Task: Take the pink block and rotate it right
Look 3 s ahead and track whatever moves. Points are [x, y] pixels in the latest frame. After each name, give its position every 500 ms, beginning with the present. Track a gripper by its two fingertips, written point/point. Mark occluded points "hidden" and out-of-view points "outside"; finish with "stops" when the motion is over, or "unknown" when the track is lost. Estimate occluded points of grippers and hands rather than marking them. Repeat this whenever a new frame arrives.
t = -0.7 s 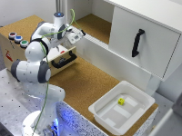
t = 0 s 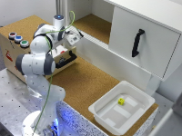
pink block: [63, 53] [63, 53] [64, 52] [65, 50] [63, 49] [59, 47] [60, 50]
gripper: [65, 44]/[58, 50] [66, 47]/[60, 52] [68, 47]/[62, 52] [67, 47]/[65, 49] [66, 44]/[63, 45] [62, 43]/[58, 44] [64, 46]/[60, 45]

